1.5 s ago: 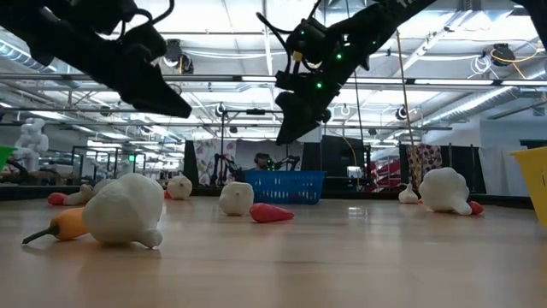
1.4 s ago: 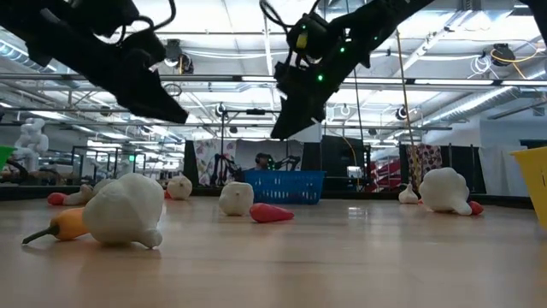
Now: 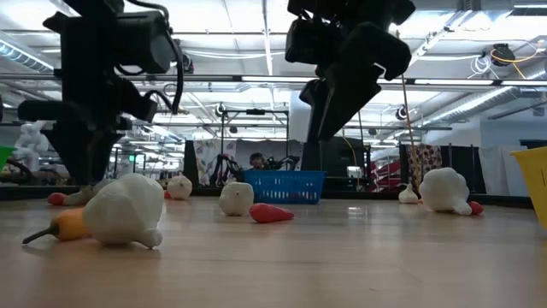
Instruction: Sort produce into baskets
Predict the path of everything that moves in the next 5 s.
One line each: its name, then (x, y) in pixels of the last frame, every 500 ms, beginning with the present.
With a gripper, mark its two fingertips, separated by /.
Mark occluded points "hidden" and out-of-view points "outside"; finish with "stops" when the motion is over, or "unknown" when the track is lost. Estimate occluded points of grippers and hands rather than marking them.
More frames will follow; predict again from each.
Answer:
knobby ginger root: (80, 196) (80, 197) (77, 197) (127, 185) (196, 167) (265, 149) hidden hidden hidden hidden hidden
robot's left gripper: (97, 182)/(82, 186) (90, 193)/(74, 200) (87, 195)/(80, 198) (114, 159)/(109, 161) (235, 123)/(234, 125) (280, 131)/(281, 131) (281, 148)/(283, 149) (274, 154)/(278, 156) (258, 126)/(262, 128) (252, 119)/(254, 119) (249, 117)/(244, 113)
robot's right gripper: (320, 141)/(309, 146) (315, 139)/(304, 143) (311, 137)/(299, 141) (322, 144)/(314, 150) (333, 170)/(333, 162) (350, 151)/(351, 141) (345, 110)/(347, 111) (342, 114)/(344, 115) (333, 101)/(336, 105) (333, 101)/(334, 109) (305, 107)/(309, 119)

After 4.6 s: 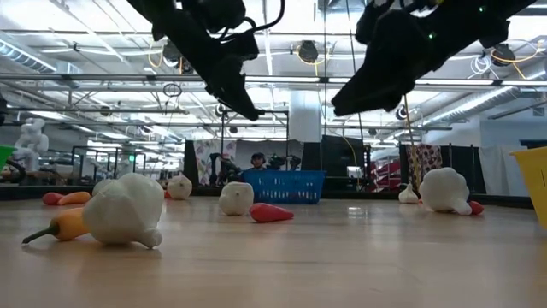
white garlic bulb: (108, 192) (108, 192) (108, 192) (108, 192) (108, 192) (108, 192) (108, 192) (108, 192) (110, 181) (77, 139) (7, 76)
robot's left gripper: (254, 119)/(256, 119) (234, 116)/(225, 110) (194, 106)/(159, 87) (153, 138)/(132, 135) (136, 165)/(120, 164) (128, 182)/(113, 182) (126, 185)/(110, 185) (120, 195)/(103, 195) (118, 193)/(108, 194) (96, 131)/(89, 119) outside
robot's right gripper: (331, 109)/(333, 118) (297, 95)/(301, 107) (295, 95)/(298, 104) (294, 94)/(298, 103) (299, 105)/(302, 113) stops

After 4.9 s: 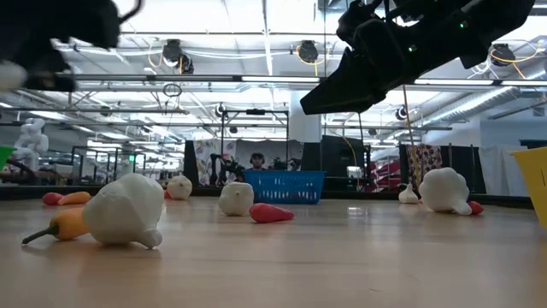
green plastic basket: (3, 158) (3, 158) (3, 158) (3, 158) (3, 158) hidden (2, 156) (10, 171) stops
robot's left gripper: outside outside outside (20, 117)/outside outside outside outside (39, 166)/outside (47, 130)/outside (15, 130)/outside outside
robot's right gripper: (300, 107)/(302, 113) (300, 108)/(302, 114) (301, 109)/(303, 114) (300, 108)/(303, 114) (293, 92)/(297, 102) (292, 95)/(297, 104) (291, 98)/(296, 106) (294, 103)/(298, 111) (295, 106)/(299, 113) (297, 111)/(301, 117) (298, 113)/(302, 119)

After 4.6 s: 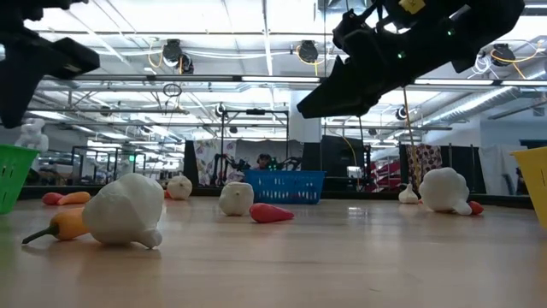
small red pepper: hidden hidden hidden hidden hidden hidden hidden (228, 138) (230, 207) (237, 211) (241, 213)
robot's left gripper: (9, 129)/outside outside outside outside outside outside (66, 103)/(62, 102) (212, 156)/(207, 156) (218, 166)/(204, 168) (66, 107)/(47, 99) outside
robot's right gripper: (297, 111)/(301, 117) (298, 114)/(302, 119) (299, 115)/(303, 120) (299, 115)/(303, 120) (298, 115)/(303, 120) (298, 113)/(302, 119) (300, 117)/(304, 122) (315, 137)/(317, 141) stops

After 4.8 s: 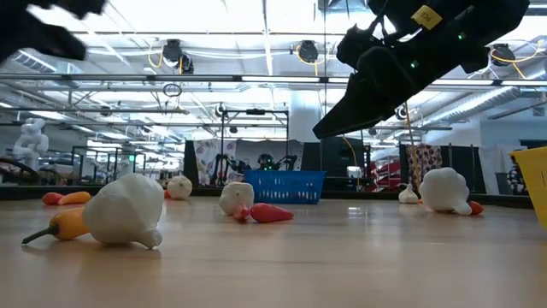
small white garlic bulb: (409, 196) (409, 196) (409, 196) (409, 196) (409, 196) (409, 196) (409, 196) (409, 196) (409, 196) (409, 196) (395, 184)
robot's left gripper: outside outside outside outside outside (184, 86)/(164, 82) (244, 111)/(237, 109) (250, 91)/(247, 88) (246, 92)/(243, 89) (241, 104)/(237, 100) (242, 110)/(240, 109)
robot's right gripper: (313, 135)/(315, 139) (313, 135)/(315, 138) (312, 136)/(314, 139) (312, 136)/(314, 139) (311, 137)/(314, 140) (311, 136)/(314, 140) (328, 146)/(330, 147) (378, 142)/(388, 139) (399, 174)/(412, 173) (405, 194)/(415, 193) (406, 191)/(406, 191)

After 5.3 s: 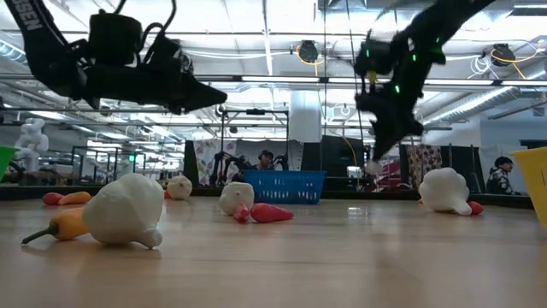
small white garlic bulb: (373, 167) (243, 117) (112, 67) (34, 38) hidden hidden hidden hidden hidden hidden hidden
robot's left gripper: (226, 99)/(227, 97) (224, 110)/(225, 109) (220, 118)/(222, 117) (219, 128)/(220, 128) (220, 124)/(221, 124) stops
robot's right gripper: (374, 161)/(374, 161) (284, 65)/(284, 65) (155, 34)/(155, 34) (5, 48)/(5, 48) outside outside (64, 35)/(63, 56) (310, 33)/(307, 46) (428, 117)/(436, 119) (468, 165)/(488, 163) (435, 165)/(454, 165)

